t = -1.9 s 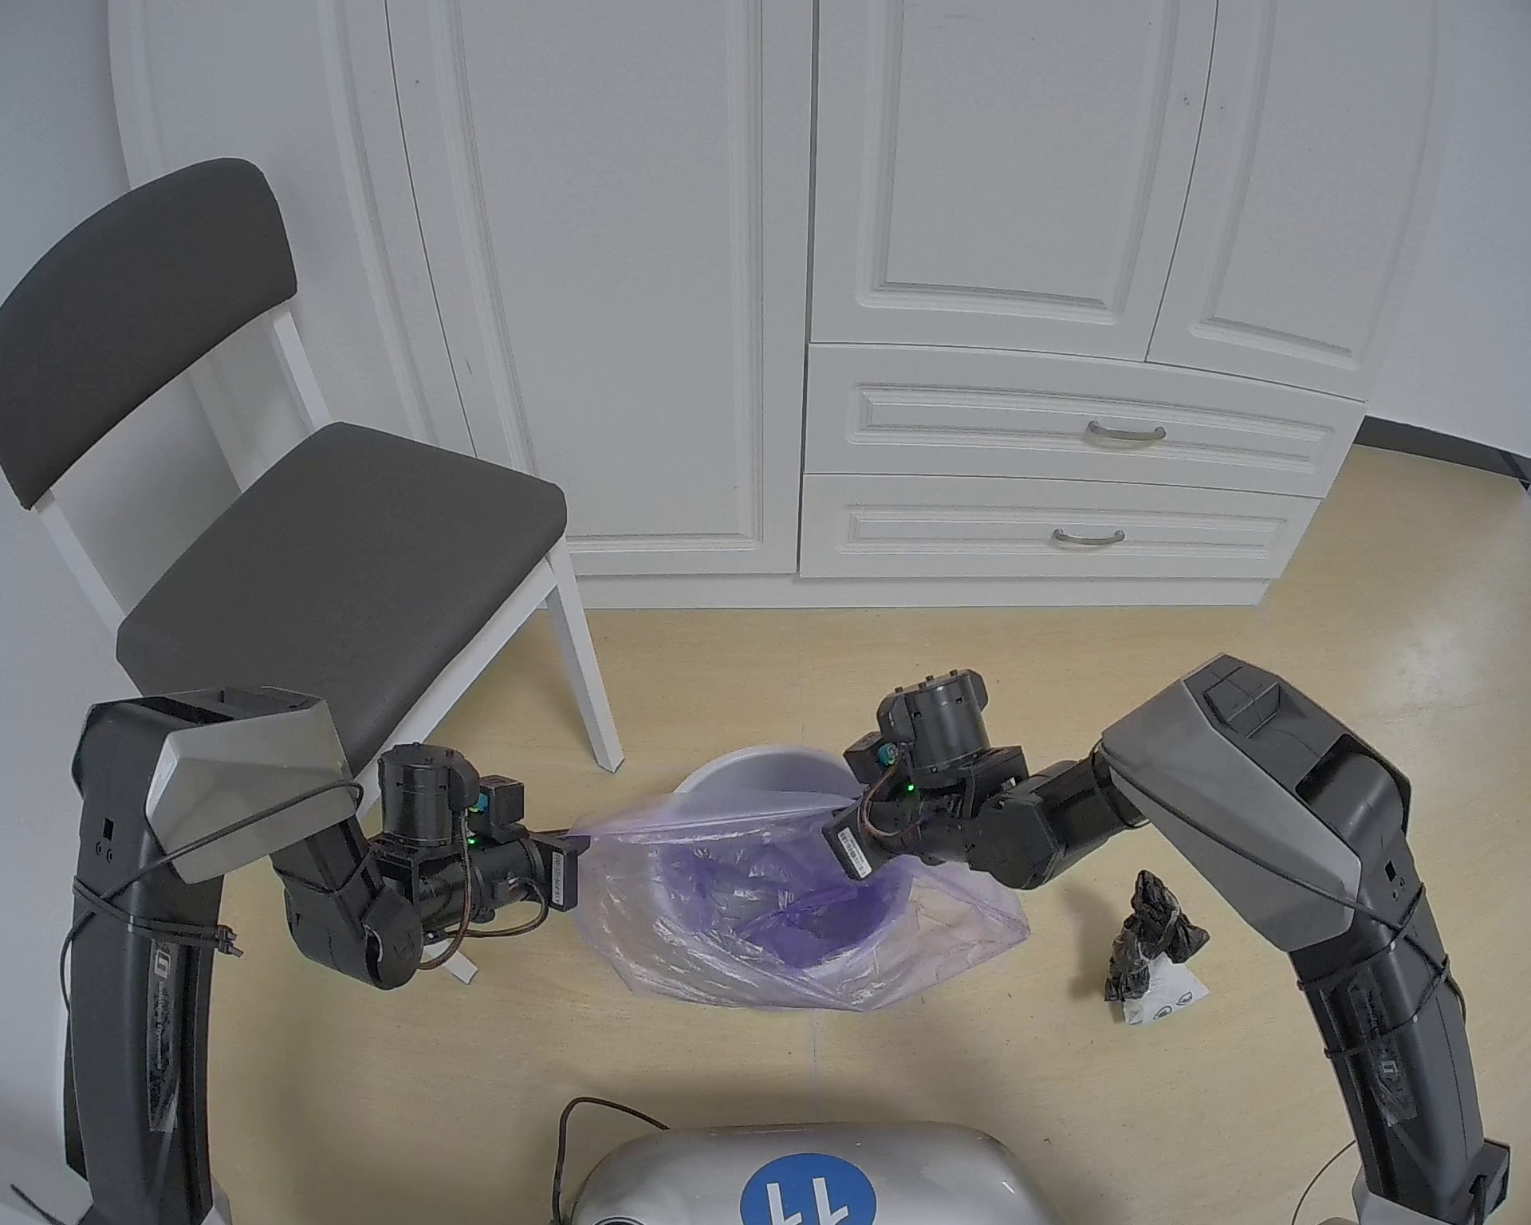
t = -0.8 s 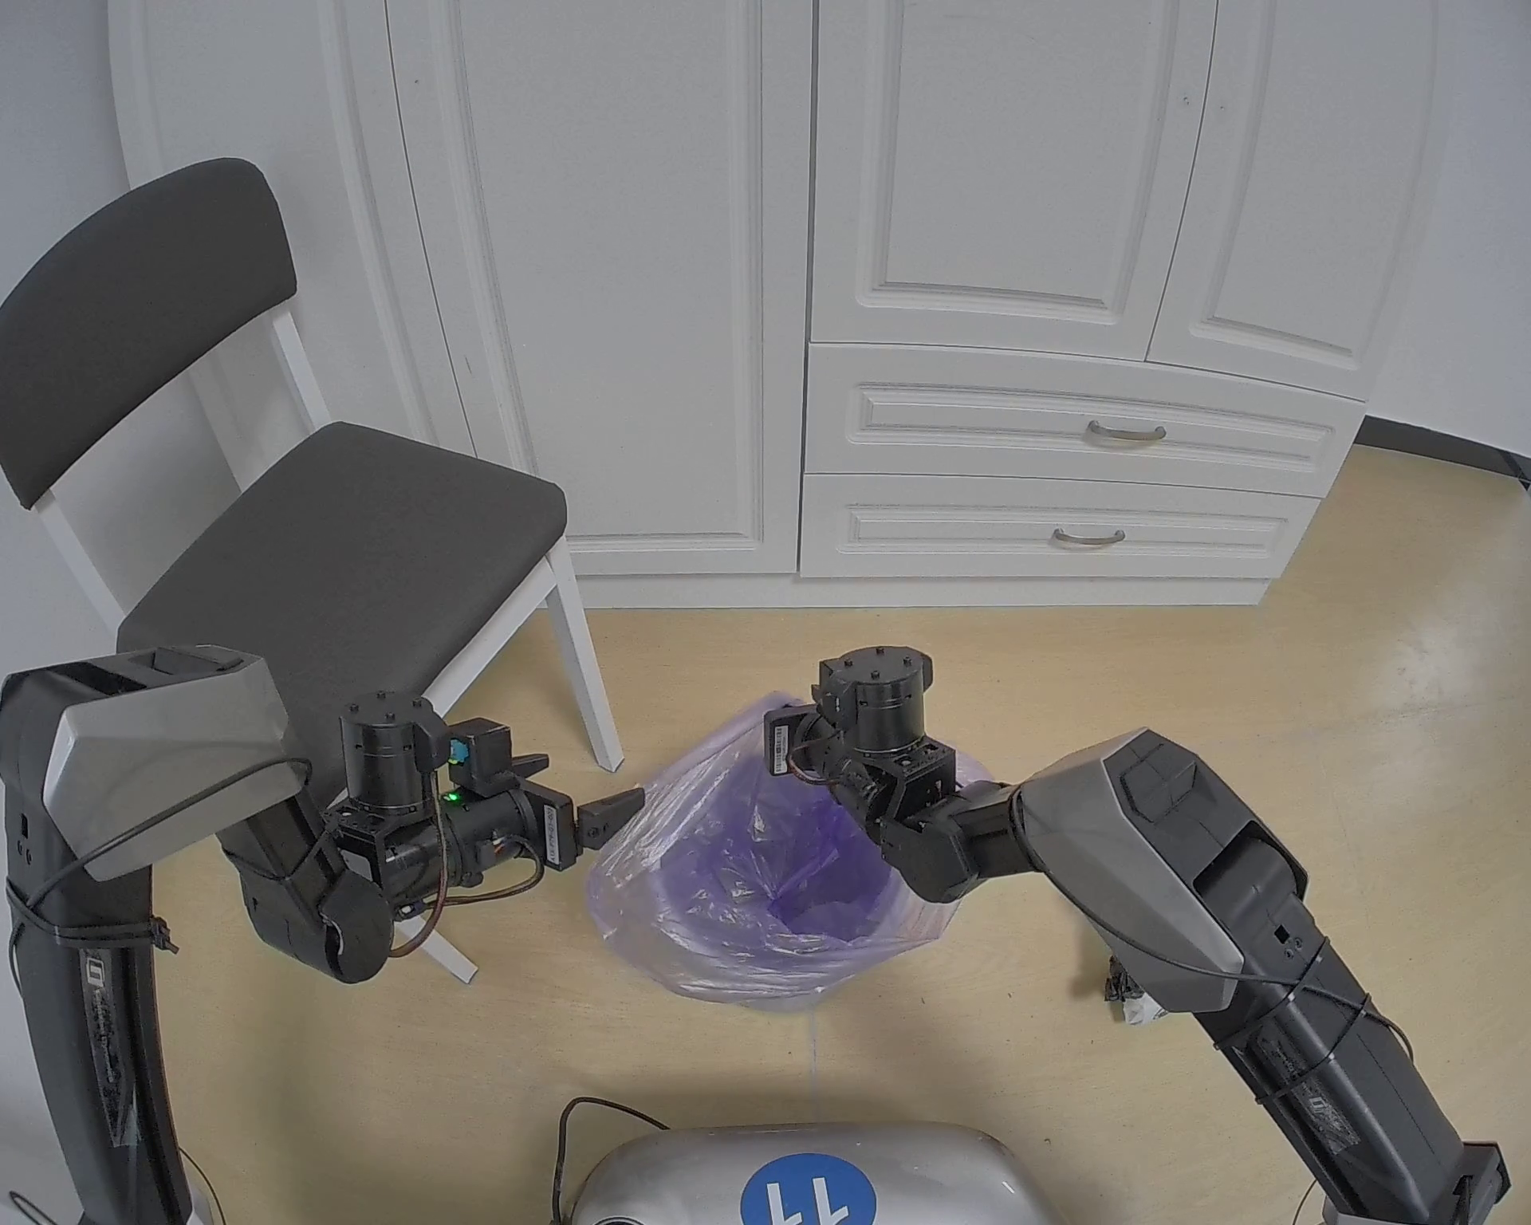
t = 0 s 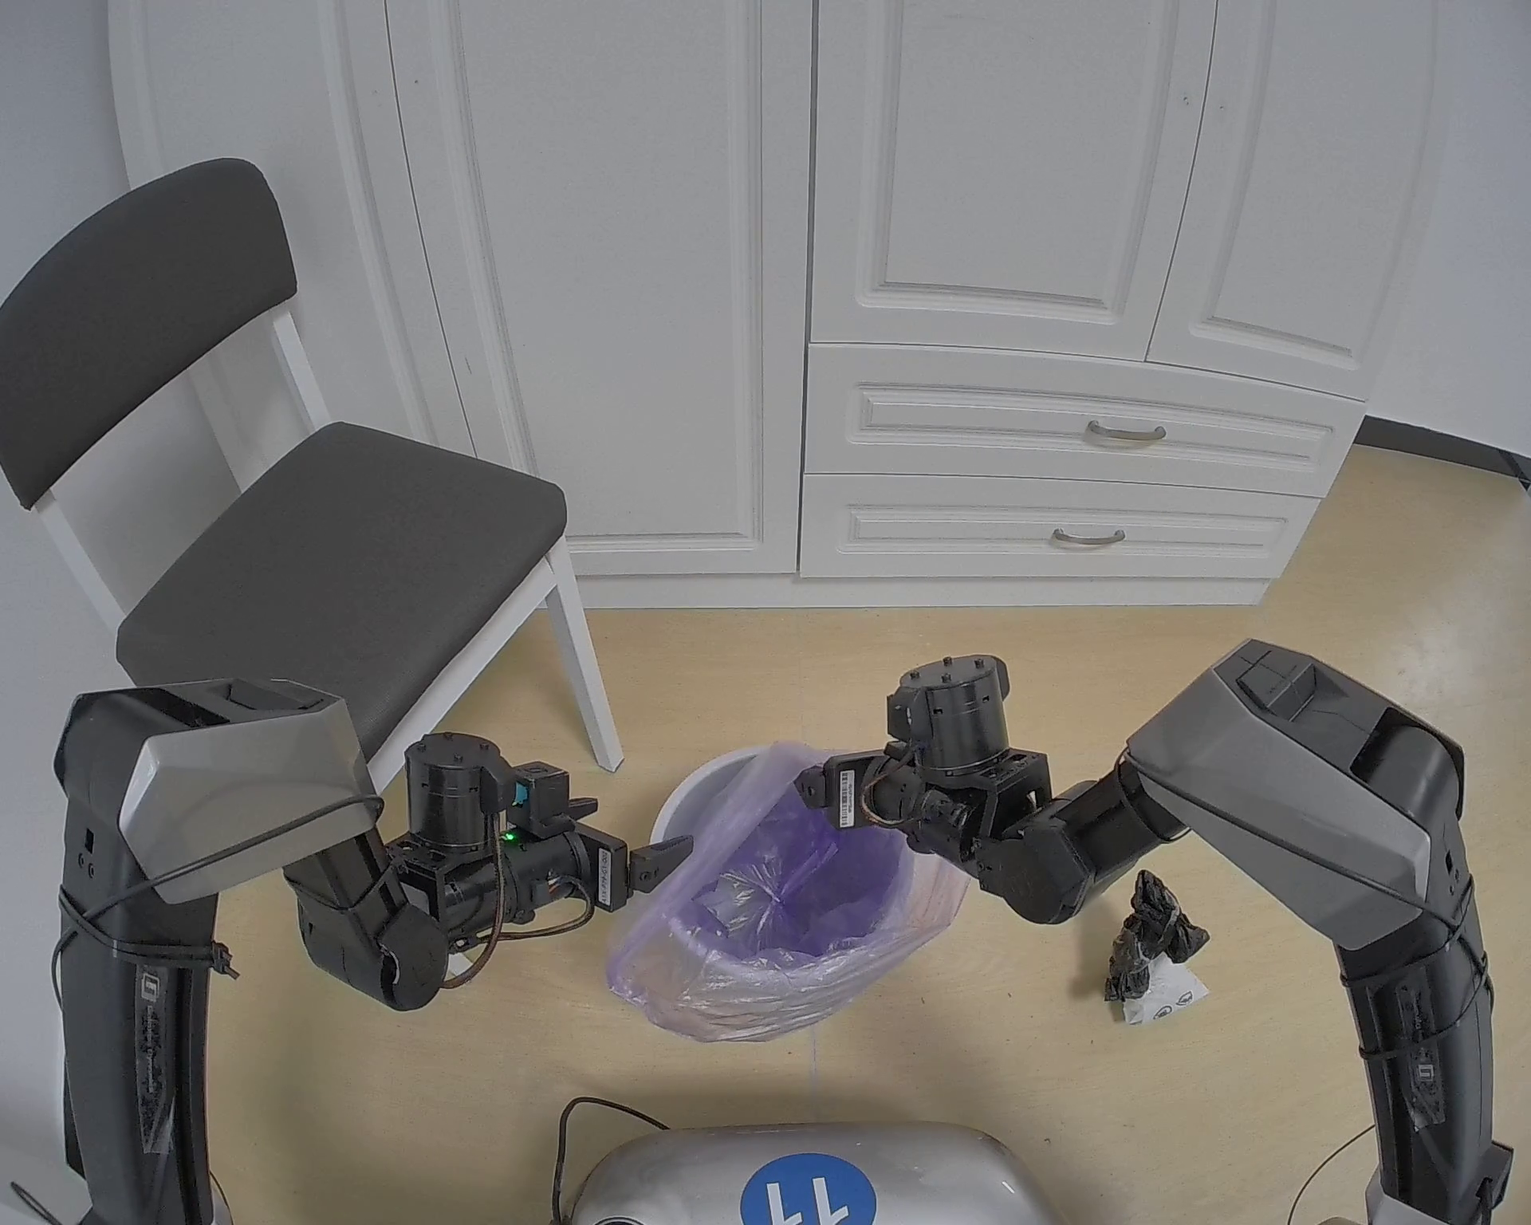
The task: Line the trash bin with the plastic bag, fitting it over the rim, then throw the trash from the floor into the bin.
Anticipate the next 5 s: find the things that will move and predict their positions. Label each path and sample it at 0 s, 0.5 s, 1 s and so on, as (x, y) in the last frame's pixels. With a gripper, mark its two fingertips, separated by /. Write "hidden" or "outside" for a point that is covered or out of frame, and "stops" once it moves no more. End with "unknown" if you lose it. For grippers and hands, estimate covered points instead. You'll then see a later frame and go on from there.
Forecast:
purple plastic bag: (785, 895) (809, 837) (792, 848) (791, 851) (785, 850) (775, 852) (776, 849) (773, 843) (777, 861) stops
robot's left gripper: (595, 805)/(687, 839) (619, 805)/(710, 841) (516, 760)/(609, 801) (588, 789)/(683, 840) (610, 778)/(705, 830) (591, 780)/(687, 823) (516, 769)/(612, 802) (511, 773)/(605, 794) (583, 757)/(672, 785) (588, 811)/(675, 854) (594, 860)/(673, 919)
robot's right gripper: (796, 766)/(902, 750) (746, 618)/(844, 642) (707, 696)/(801, 715) (668, 713)/(766, 721) (645, 725)/(744, 725) (685, 709)/(788, 711) (815, 726)/(912, 716) (878, 744)/(964, 752) (895, 736)/(979, 750) (929, 752)/(1015, 754) (892, 737)/(972, 757)

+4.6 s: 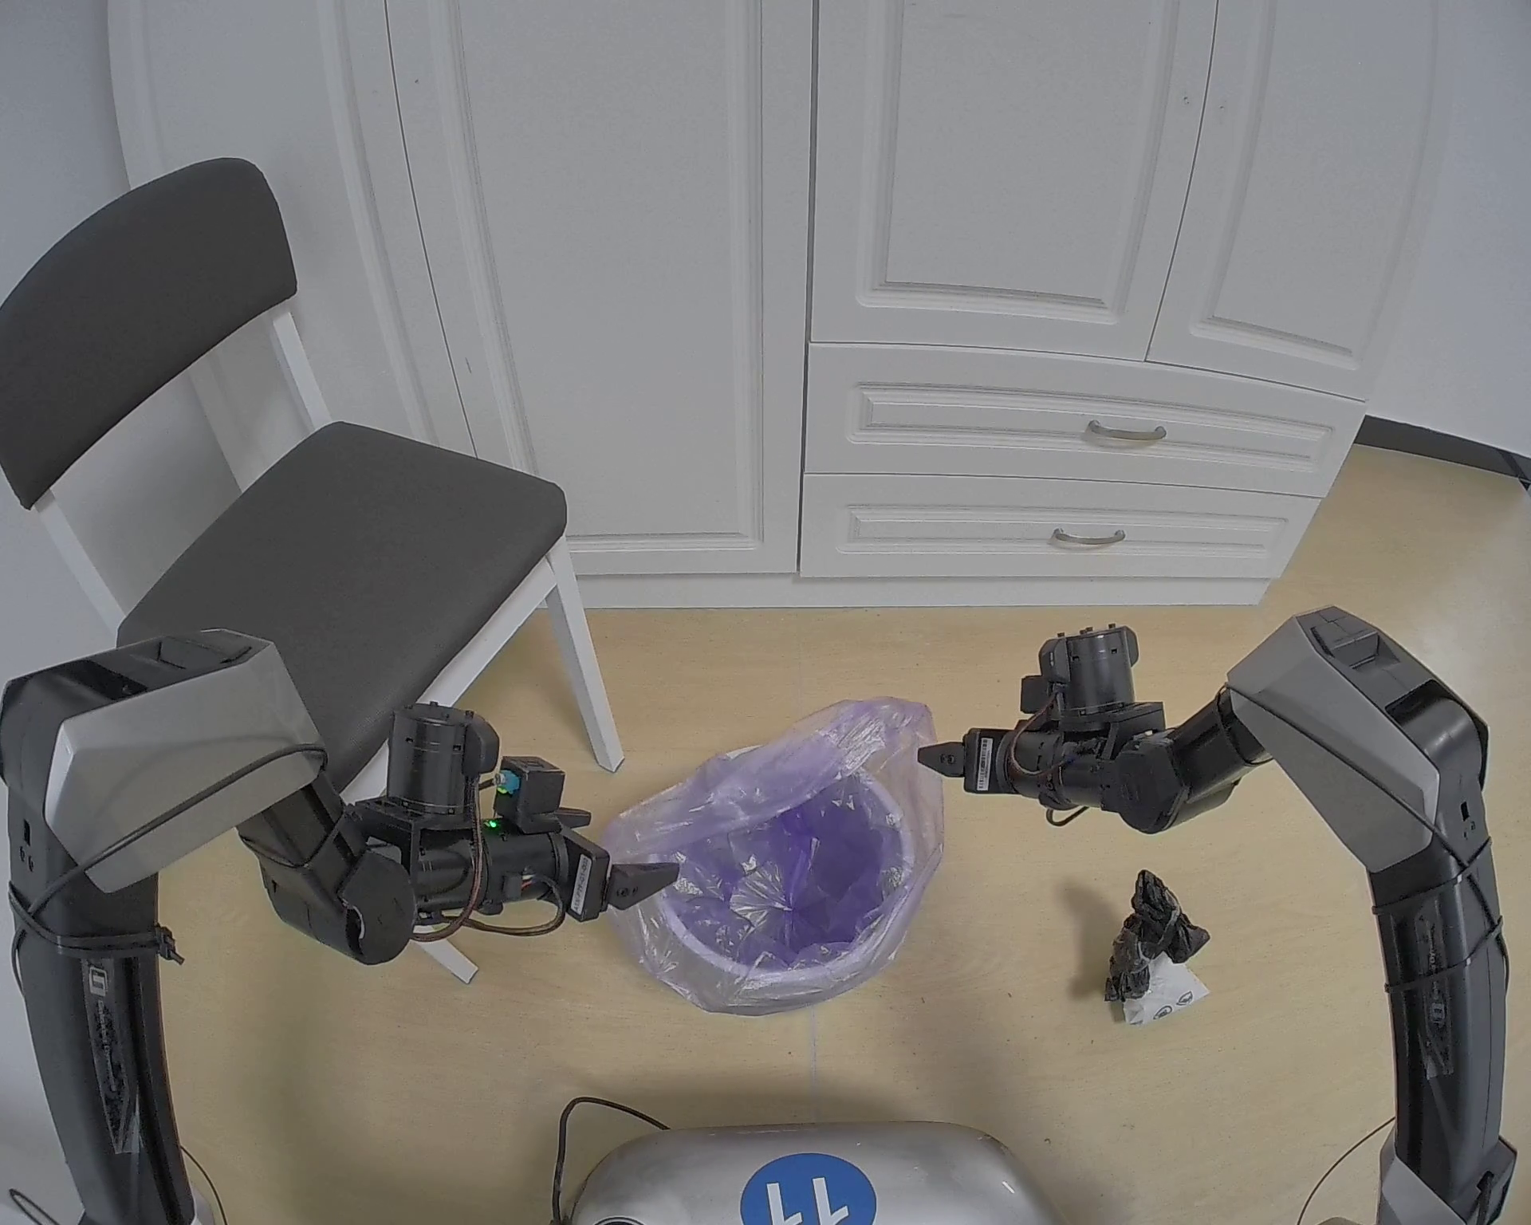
white trash bin: (780, 876) (780, 876) (780, 876) (780, 876) (780, 876) (780, 876) (780, 876) (780, 876) (780, 876) (775, 871) (756, 849)
purple plastic bag: (780, 861) (778, 858) (776, 854) (776, 846) (776, 839) (773, 854) (772, 873) (769, 877) (766, 880) (759, 879) (742, 857)
robot's left gripper: (589, 819)/(674, 867) (594, 860)/(673, 917) (569, 812)/(657, 852) (554, 755)/(647, 771) (560, 746)/(651, 751) (547, 779)/(636, 782) (525, 808)/(614, 816) (522, 796)/(614, 806) (521, 759)/(617, 774) stops
robot's right gripper: (925, 756)/(1010, 758) (887, 735)/(965, 757) (864, 664)/(934, 703) (863, 681)/(932, 716) (865, 732)/(938, 756) (875, 766)/(948, 789) (895, 807)/(973, 822) (901, 777)/(982, 793) (936, 797)/(1019, 791) (910, 898)/(986, 870) (895, 813)/(977, 805)

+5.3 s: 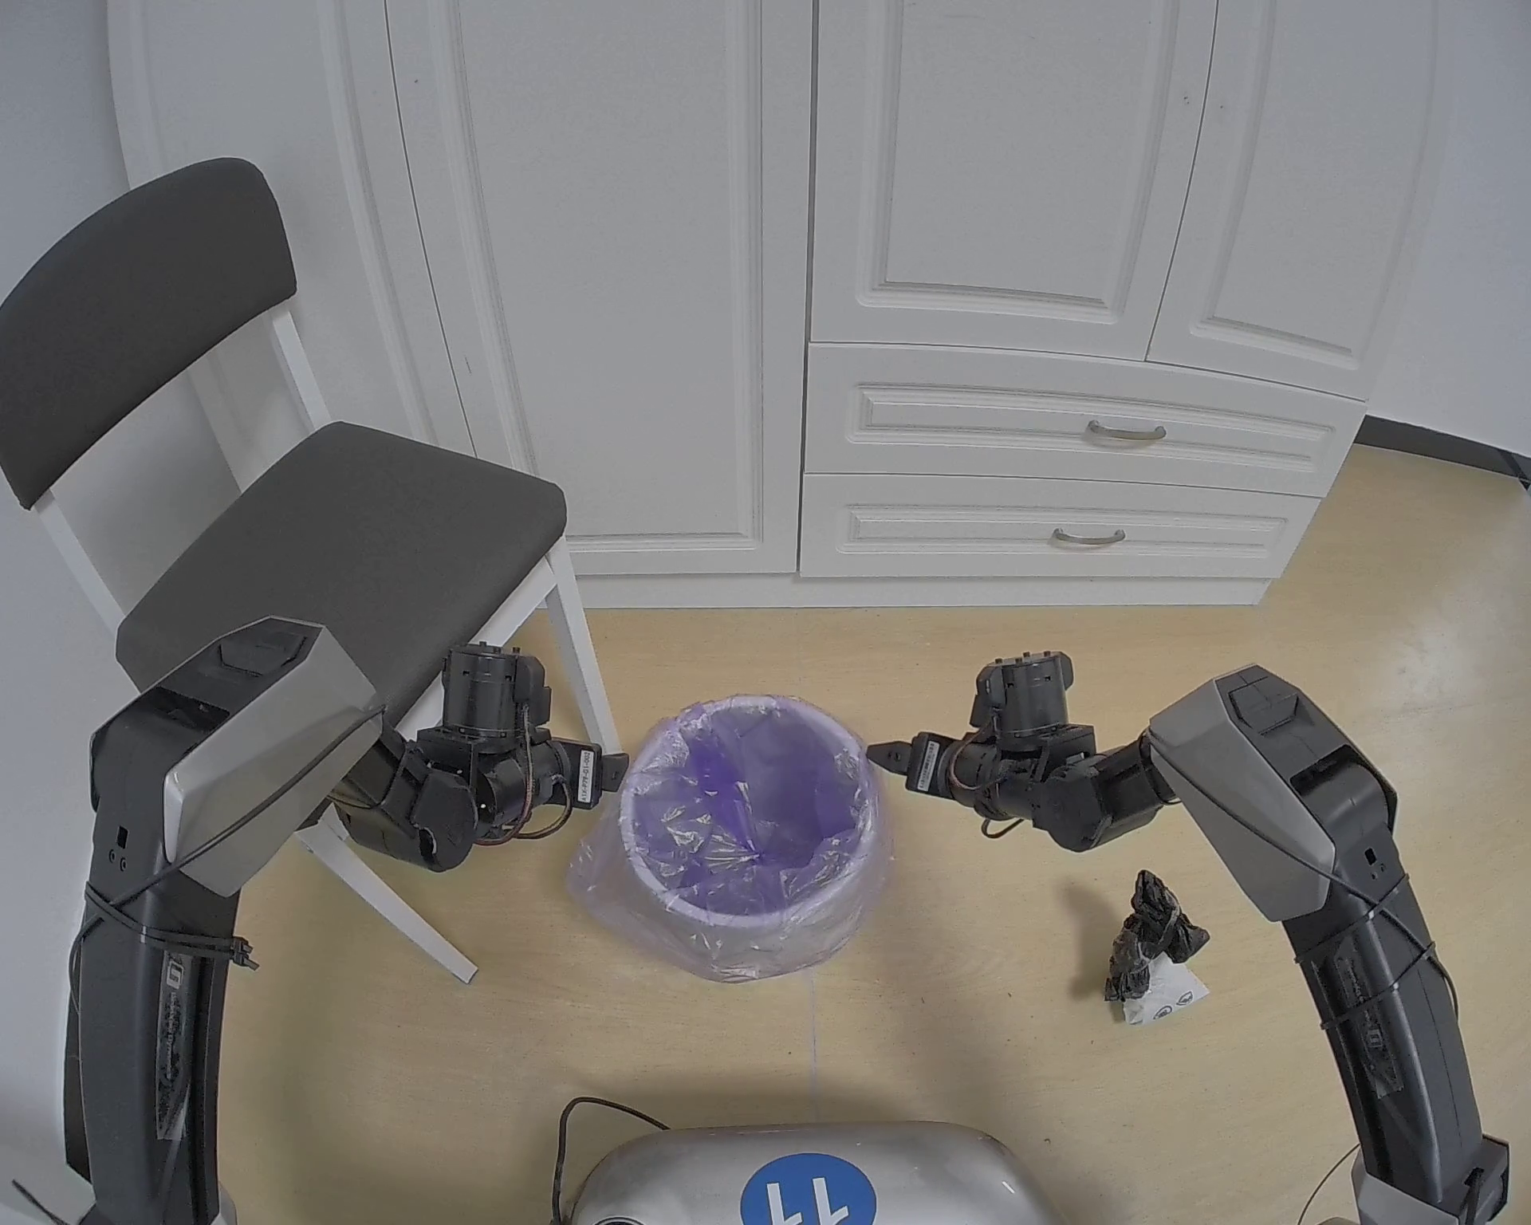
white trash bin: (749, 835) (785, 818) (790, 801) (744, 805) stops
purple plastic bag: (734, 840) (775, 821) (780, 802) (732, 808) stops
robot's left gripper: (525, 742)/(621, 757) (526, 740)/(622, 755) (526, 735)/(623, 749) (536, 747)/(632, 763) (542, 754)/(638, 771) (540, 744)/(637, 761) (535, 733)/(632, 749) (527, 728)/(625, 743) (524, 734)/(620, 749) (519, 739)/(613, 750) (502, 774)/(591, 784)
robot's right gripper: (872, 756)/(951, 775) (898, 742)/(980, 744) (932, 730)/(1014, 735) (907, 797)/(991, 787) (880, 880)/(953, 833) (853, 867)/(899, 794) (830, 861)/(875, 793) (858, 843)/(860, 839) (913, 855)/(916, 852) (927, 869)/(942, 852) (922, 799)/(986, 750)

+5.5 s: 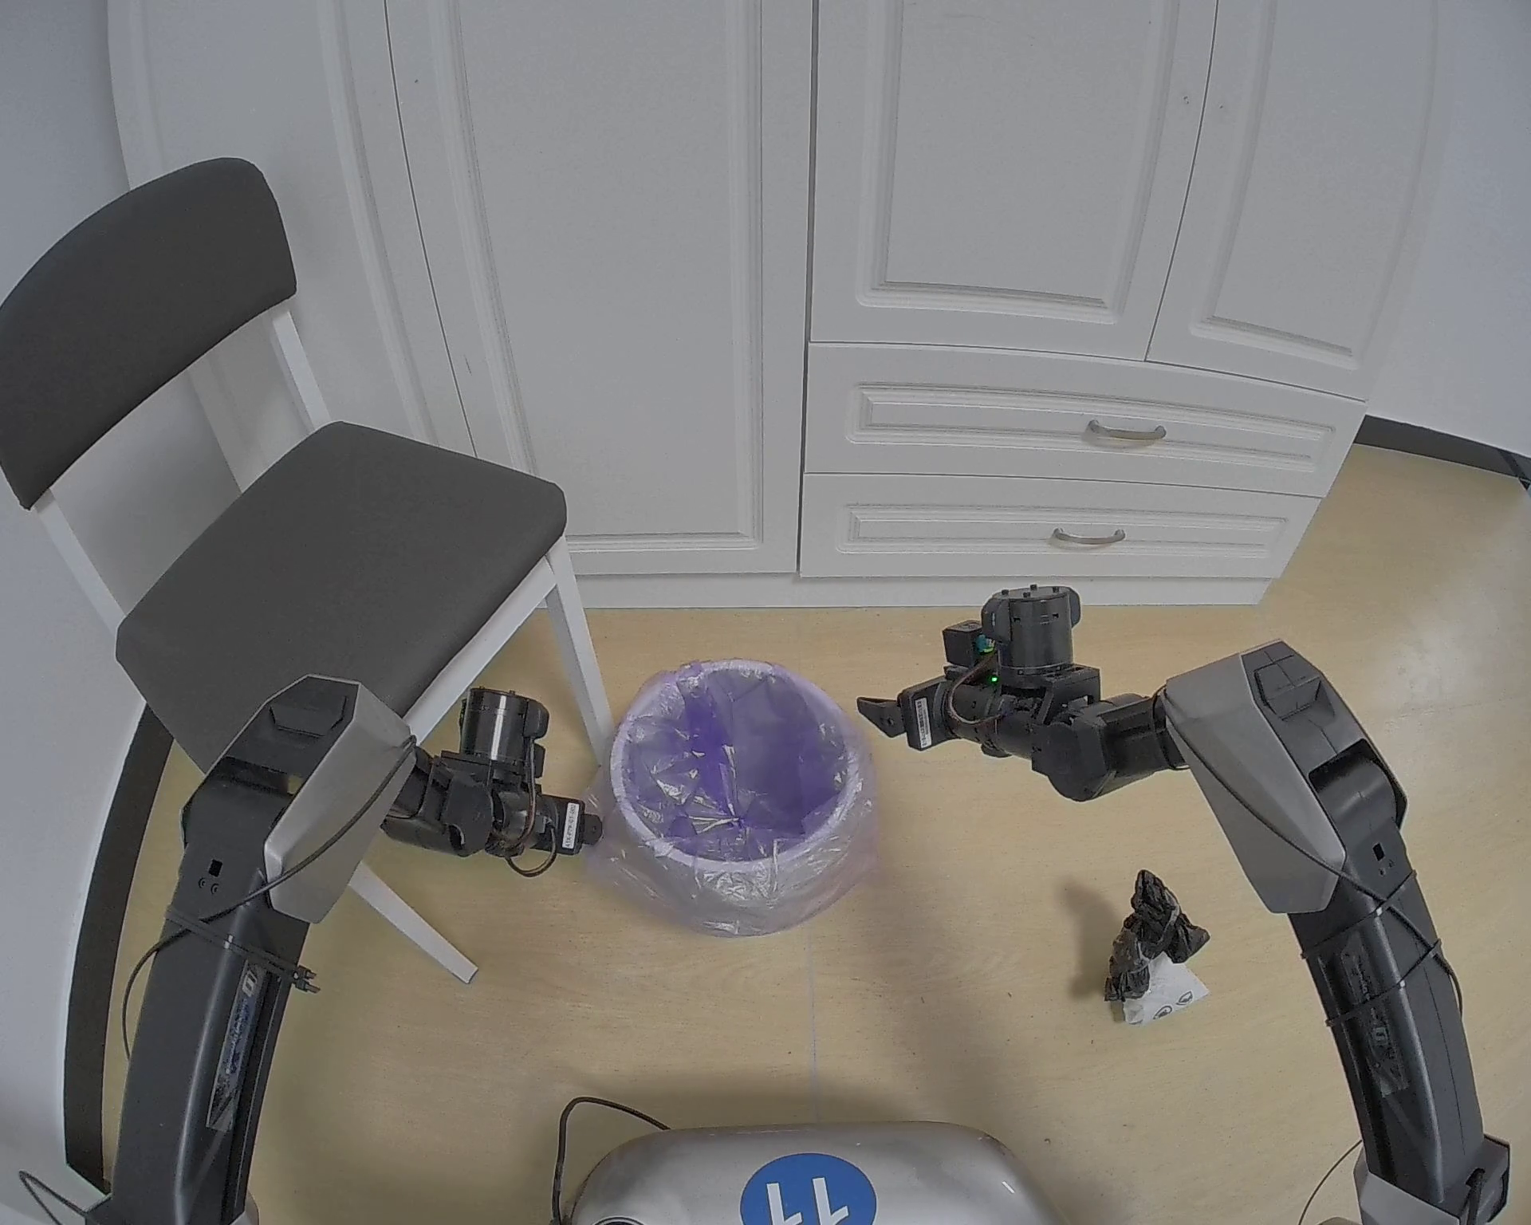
white trash bin: (737, 797) (737, 797) (737, 793) (737, 789) (736, 785) (737, 782) (748, 785) (781, 797) (794, 802) (788, 799) (773, 804)
purple plastic bag: (734, 802) (737, 806) (734, 804) (731, 801) (730, 797) (731, 794) (743, 795) (783, 808) (797, 814) (786, 811) (770, 816)
robot's left gripper: (510, 812)/(596, 827) (541, 844)/(623, 868) (537, 847)/(622, 873) (517, 787)/(603, 805) (524, 751)/(610, 756) (524, 755)/(607, 750) (556, 758)/(638, 754) (614, 797)/(698, 799) (585, 841)/(671, 855) (567, 758)/(651, 767) (574, 780)/(655, 788)
robot's right gripper: (860, 705)/(942, 674) (802, 754)/(884, 721) (825, 795)/(903, 750) (868, 828)/(944, 773) (870, 758)/(952, 713) (869, 712)/(954, 697) (916, 725)/(999, 721) (932, 731)/(1013, 728) (920, 741)/(1002, 736) (905, 746)/(986, 746) (888, 773)/(969, 770)

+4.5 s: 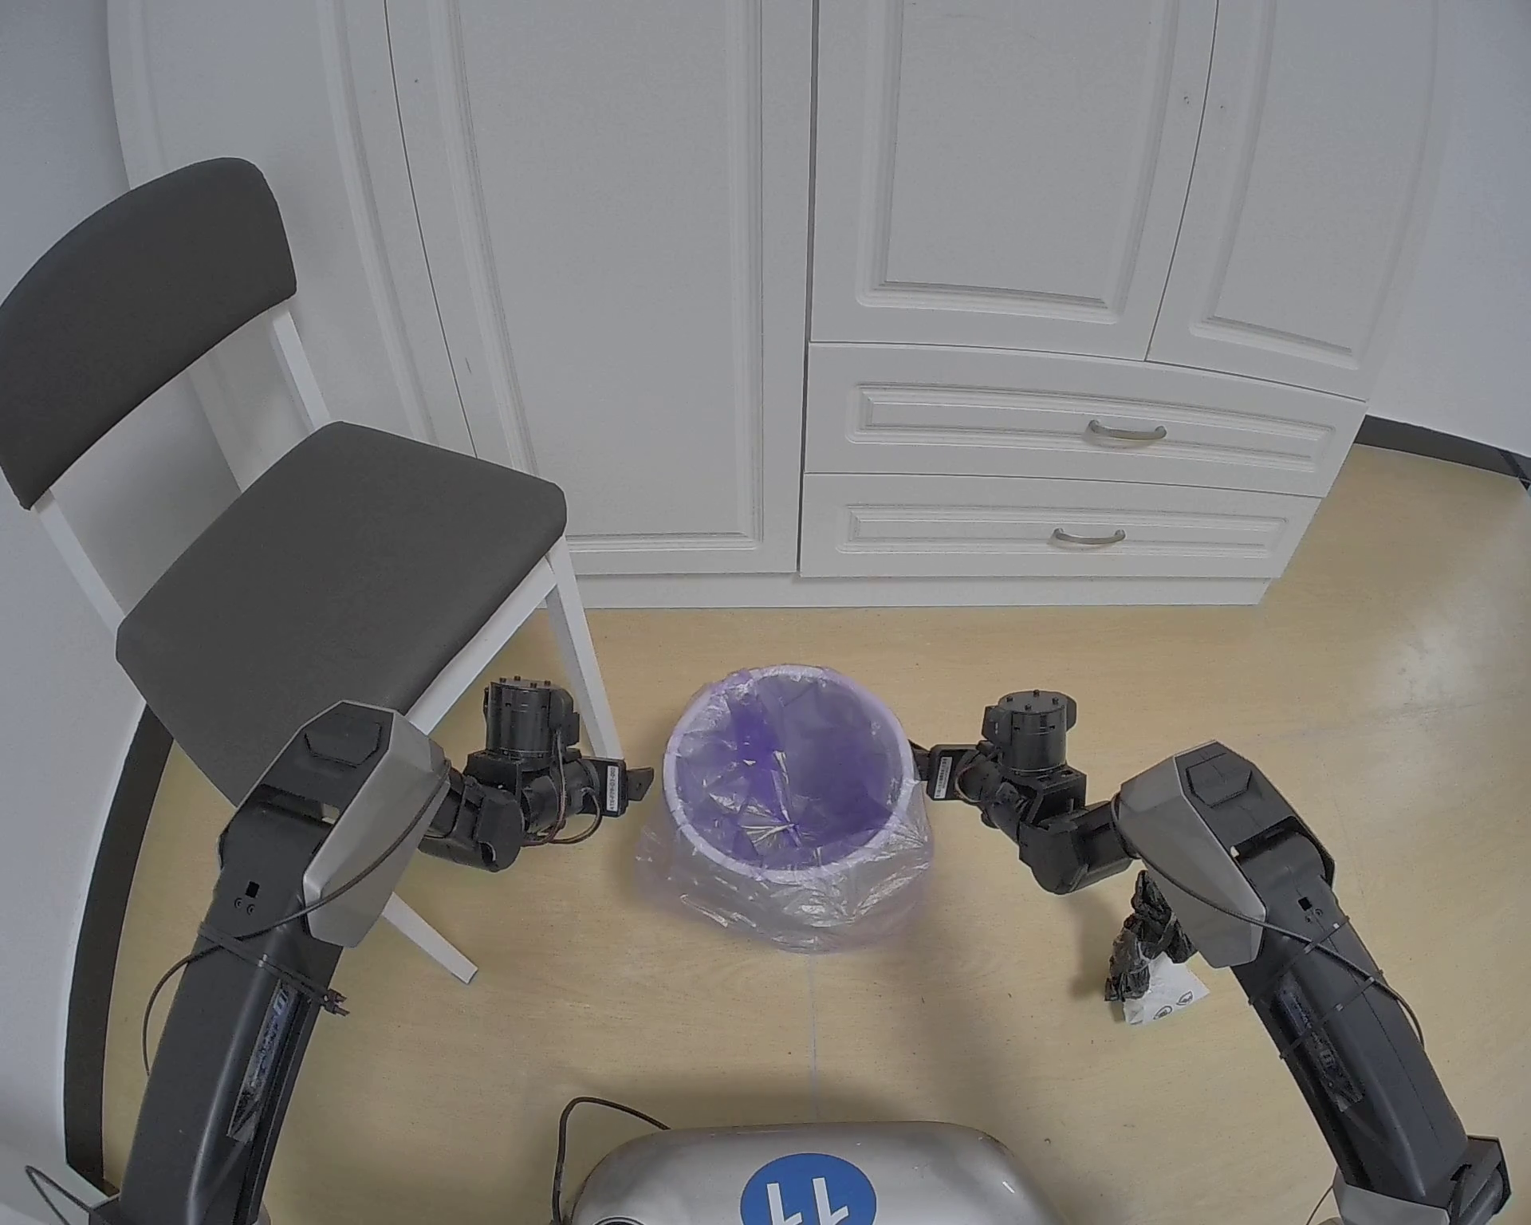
white trash bin: (789, 799) (774, 804) (783, 830) (820, 869) (833, 909) (835, 909) (835, 909) (833, 895) (830, 876) (828, 859) (828, 859)
purple plastic bag: (787, 811) (771, 816) (776, 840) (828, 874) (849, 932) (844, 931) (844, 931) (842, 917) (840, 897) (837, 881) (837, 881)
crumpled black and white trash: (1155, 952) (1155, 952) (1155, 952) (1155, 952) (1155, 952) (1155, 952) (1155, 952) (1153, 941) (1149, 925) (1146, 905) (1144, 857)
robot's left gripper: (566, 760)/(650, 770) (574, 780)/(655, 788) (590, 792)/(671, 802) (611, 849)/(695, 865) (605, 842)/(691, 858) (587, 827)/(674, 844) (533, 783)/(630, 805) (475, 776)/(585, 814) (463, 777)/(576, 821) (463, 761)/(577, 805) (456, 782)/(574, 859)
robot's right gripper: (908, 745)/(989, 745) (889, 767)/(970, 764) (899, 807)/(981, 793) (928, 738)/(1009, 729) (936, 761)/(1018, 752) (1025, 816)/(1105, 805) (1114, 816)/(1189, 812) (1119, 800)/(1190, 801) (1102, 828)/(1172, 826) (1097, 887)/(1168, 877) (1132, 866)/(1138, 866)

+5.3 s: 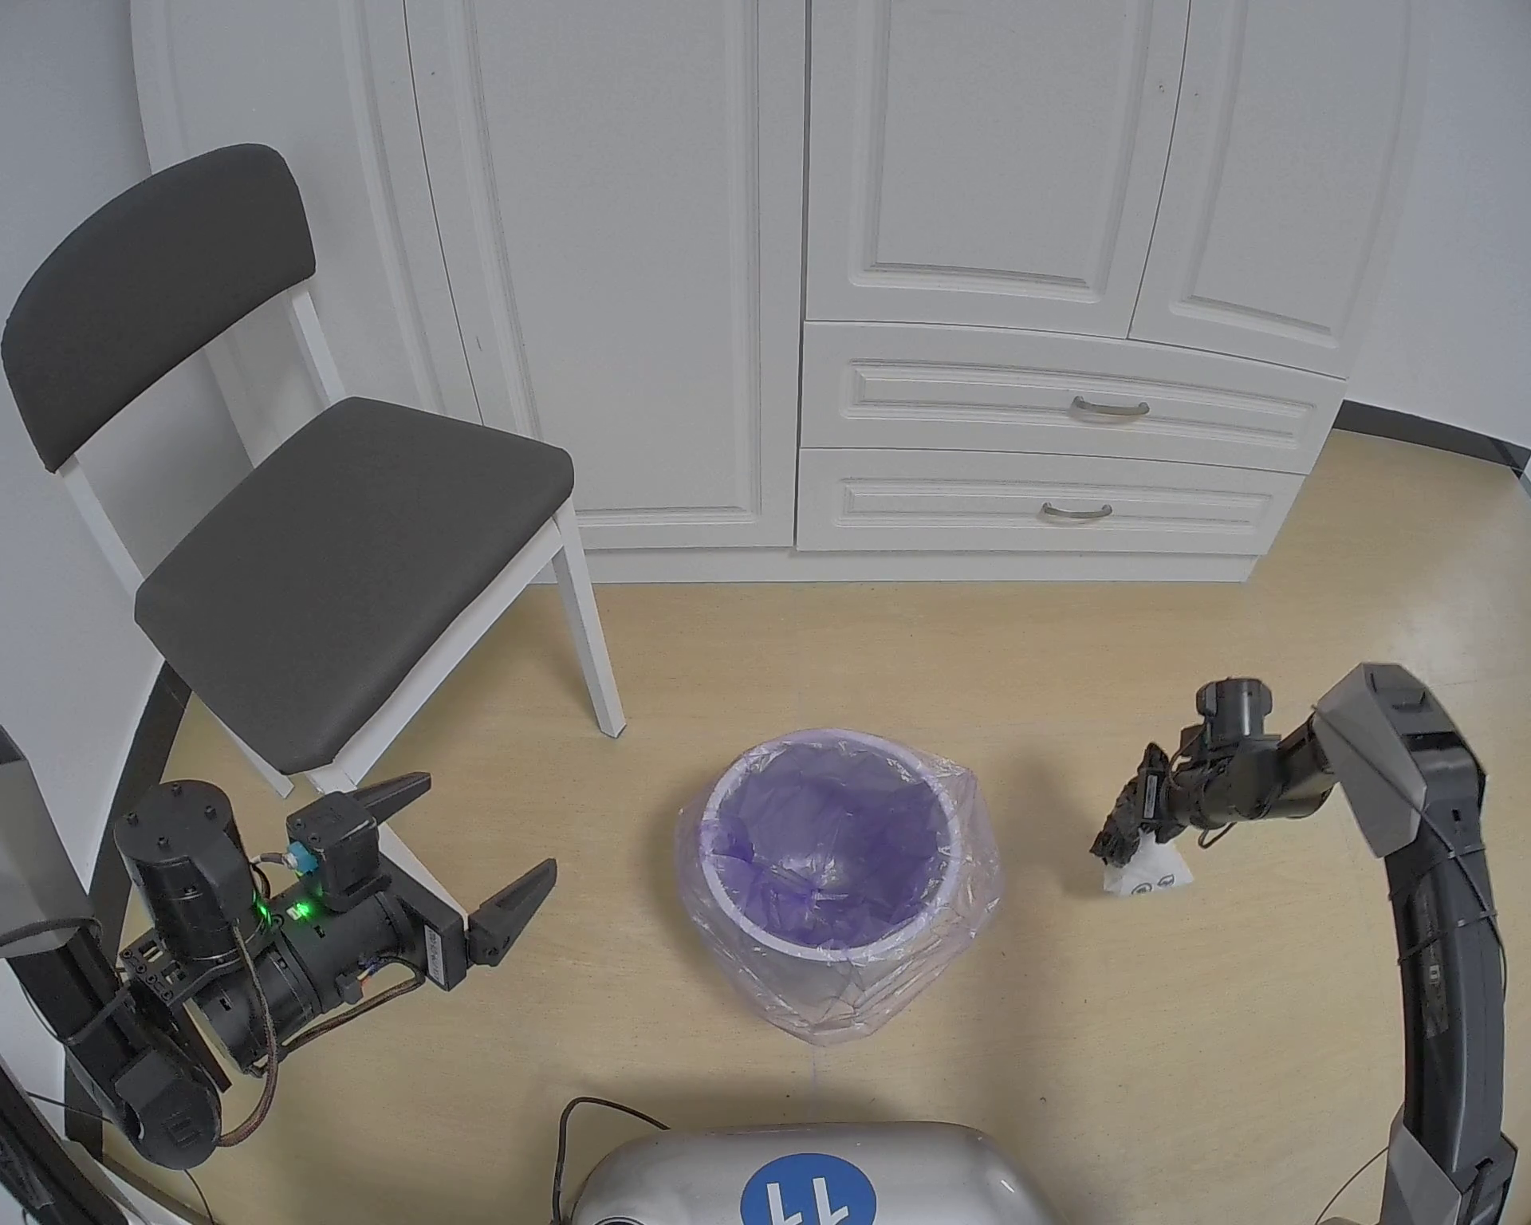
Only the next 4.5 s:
purple plastic bag: (837, 881) (837, 881) (837, 881) (828, 882) (809, 881) stops
crumpled black and white trash: (1144, 825) (1194, 670) (1055, 711) (993, 804) (1005, 806) (892, 725) (777, 811) (801, 846) stops
robot's left gripper: (428, 784)/(549, 867) (328, 691)/(464, 756) (176, 546)/(313, 579) (139, 522)/(273, 545) (139, 523)/(273, 546) (142, 528)/(276, 553) (135, 527)/(266, 560) (118, 534)/(245, 568) stops
robot's right gripper: (1145, 804)/(1151, 804) (1197, 652)/(1203, 651) (1058, 695)/(1065, 693) (987, 807)/(994, 805) (1010, 791)/(1017, 789) (907, 710)/(915, 710) (789, 798)/(797, 797) (822, 842)/(829, 842) (812, 829)/(819, 830) (783, 821)/(849, 835)

